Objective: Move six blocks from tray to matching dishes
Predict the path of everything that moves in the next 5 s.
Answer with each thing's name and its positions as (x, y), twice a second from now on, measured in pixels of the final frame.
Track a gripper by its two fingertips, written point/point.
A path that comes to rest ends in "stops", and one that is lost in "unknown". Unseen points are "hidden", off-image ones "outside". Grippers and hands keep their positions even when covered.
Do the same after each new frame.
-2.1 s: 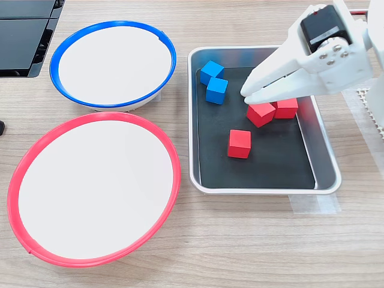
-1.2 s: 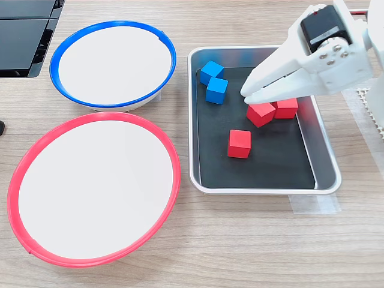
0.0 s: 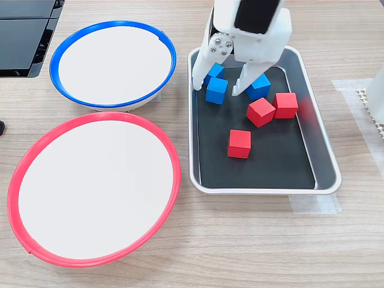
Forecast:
blue block: (217, 91) (168, 74) (127, 63) (116, 75) (114, 77) (114, 77) (111, 76) (101, 70) stops
blue block: (212, 74) (212, 74) (212, 74) (212, 74) (212, 74) (210, 68) (182, 51) (116, 86) (113, 85) hidden hidden
red block: (239, 144) (239, 144) (239, 144) (239, 144) (239, 144) (239, 144) (239, 144) (239, 144) (239, 144) (197, 158) (143, 175)
white robot gripper: (197, 89)/(234, 94) (152, 70)/(184, 78) (131, 53)/(156, 61) (207, 43)/(220, 43) (204, 70)/(227, 55) (200, 79)/(219, 62) (169, 56)/(199, 44) (124, 75)/(167, 69) (214, 112)/(252, 111) (194, 133)/(239, 131) (147, 150)/(200, 146)

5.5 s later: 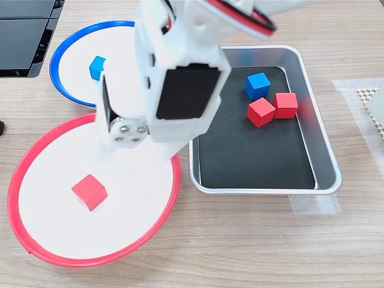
blue block: (257, 86) hidden hidden hidden (257, 86) (257, 86) (217, 65) (177, 44) (137, 23) (128, 59) (124, 73)
red block: (89, 192) (89, 192) (88, 192) (86, 190) (82, 186) stops
red block: (261, 112) (263, 111) (265, 110) (224, 139) (120, 213) (113, 192) stops
white robot gripper: (100, 166)/(162, 161) (161, 148)/(206, 138) (222, 130)/(249, 115) (203, 136)/(233, 118) (65, 176)/(128, 158) (242, 65)/(250, 64) (202, 49)/(217, 52) (163, 34)/(183, 40) (123, 19)/(150, 28) (195, 42)/(210, 44) (235, 65)/(245, 60)

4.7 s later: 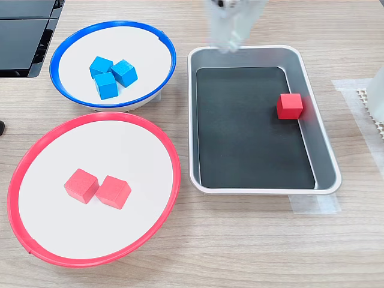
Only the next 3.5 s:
red block: (290, 106) (289, 106) (288, 105) (287, 104) (199, 158) (110, 212) stops
white robot gripper: (224, 52)/(233, 50) (242, 75)/(252, 66) (260, 98)/(271, 82) (278, 121)/(289, 98) (196, 98)/(208, 90) (114, 76)/(127, 81) (217, 85)/(222, 93) (242, 96)/(245, 104)

